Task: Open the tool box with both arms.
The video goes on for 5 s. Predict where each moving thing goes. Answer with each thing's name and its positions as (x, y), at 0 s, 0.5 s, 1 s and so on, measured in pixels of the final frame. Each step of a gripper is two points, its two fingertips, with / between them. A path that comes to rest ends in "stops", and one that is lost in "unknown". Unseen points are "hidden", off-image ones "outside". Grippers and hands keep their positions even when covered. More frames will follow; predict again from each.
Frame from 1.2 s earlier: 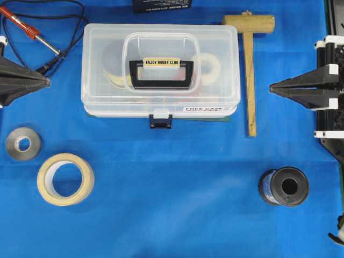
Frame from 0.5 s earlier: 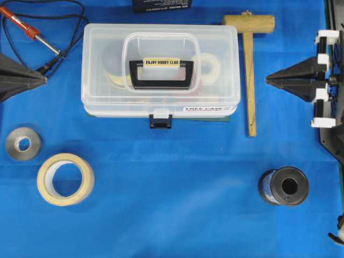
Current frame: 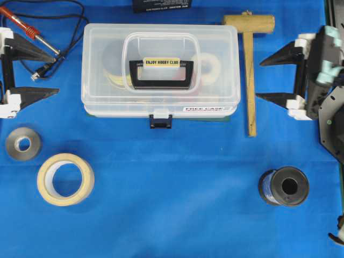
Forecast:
clear plastic tool box: (161, 71) (161, 71) (160, 70) (160, 69) (160, 67) (161, 64) (161, 62) (162, 60) stops
robot's left gripper: (51, 56)/(55, 96) (67, 53)/(72, 92) (79, 56)/(84, 93) (78, 54)/(83, 92) (73, 42)/(79, 81) (67, 23)/(77, 63) (63, 4)/(76, 42) outside/(82, 18) outside/(85, 1) outside outside
robot's right gripper: (259, 97)/(266, 60) (246, 91)/(254, 56) (234, 89)/(242, 54) (234, 88)/(242, 53) (241, 75)/(251, 38) (244, 62)/(255, 25) (245, 42)/(260, 6) (248, 21)/outside outside outside outside

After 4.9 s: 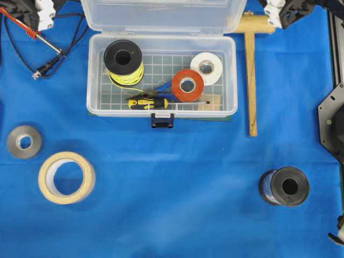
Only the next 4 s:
robot's left gripper: outside outside outside/(54, 29) (57, 59)/(59, 100) (39, 70)/(40, 109) (34, 70)/(34, 108) stops
robot's right gripper: outside outside (266, 24)/outside (250, 93)/(257, 55) (276, 105)/(281, 67) (278, 107)/(282, 71) stops

